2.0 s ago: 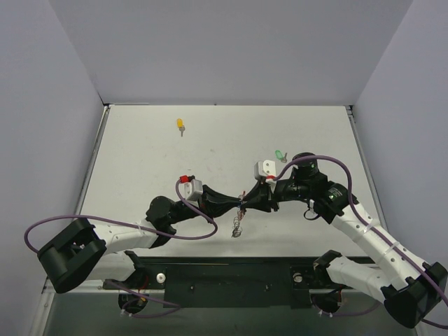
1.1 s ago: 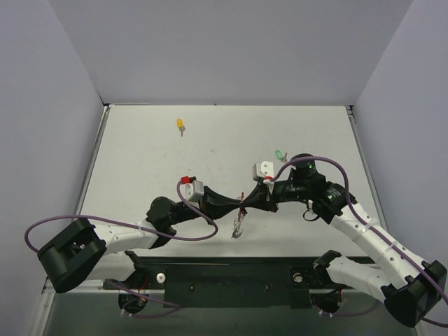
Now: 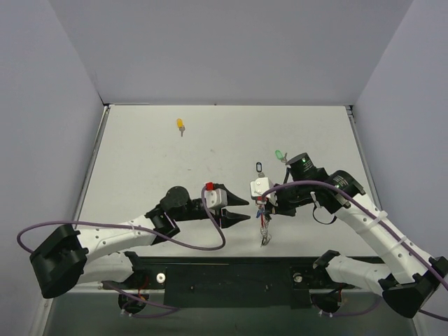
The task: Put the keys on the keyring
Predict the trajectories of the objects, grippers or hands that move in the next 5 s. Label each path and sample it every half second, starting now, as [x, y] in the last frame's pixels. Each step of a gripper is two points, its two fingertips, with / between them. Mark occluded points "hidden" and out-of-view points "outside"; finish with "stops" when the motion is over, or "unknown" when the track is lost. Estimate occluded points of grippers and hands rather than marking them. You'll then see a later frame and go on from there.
red-handled keyring with wire loops: [264, 223] [265, 224] [265, 223] [264, 222] [265, 221] [265, 222] [259, 220] [244, 214] stops
robot's left gripper: [249, 203]/[250, 216] [258, 206]/[260, 217] [262, 207]/[263, 215] [263, 208]/[264, 214] [265, 210]/[266, 212] [265, 210]/[266, 213] [265, 212]/[265, 212] [246, 204]/[246, 204] stops
robot's right gripper: [265, 213]/[265, 210] [268, 213]/[268, 210] [267, 213]/[267, 210] [266, 212]/[266, 209] [266, 212]/[266, 209] [267, 212]/[266, 210] [266, 213]/[266, 210] [260, 218]/[260, 205] [247, 203]/[248, 192] [249, 204]/[250, 194] [249, 206]/[249, 198]

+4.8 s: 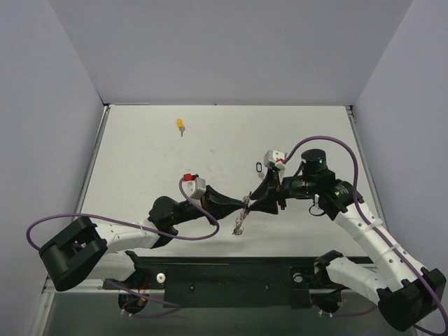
red-handled keyring with wire loops: [243, 214] [243, 214] [243, 214] [243, 214] [242, 214] [242, 213] [241, 217] [231, 186] [279, 185] [318, 184] [326, 186]
robot's left gripper: [244, 203]/[244, 203] [244, 204]/[244, 204] [243, 204]/[243, 204] [243, 204]/[243, 204] [243, 204]/[243, 204] [243, 202]/[243, 202] [241, 204]/[241, 204] [232, 174]/[232, 174] [278, 162]/[278, 162] [318, 169]/[318, 169] [295, 167]/[305, 167]
robot's right gripper: [249, 206]/[250, 197] [249, 205]/[249, 199] [249, 204]/[249, 201] [248, 206]/[248, 204] [246, 209]/[246, 207] [247, 205]/[247, 203] [247, 202]/[248, 200] [263, 185]/[271, 171] [328, 171]/[352, 167] [328, 175]/[350, 175] [326, 178]/[347, 179]

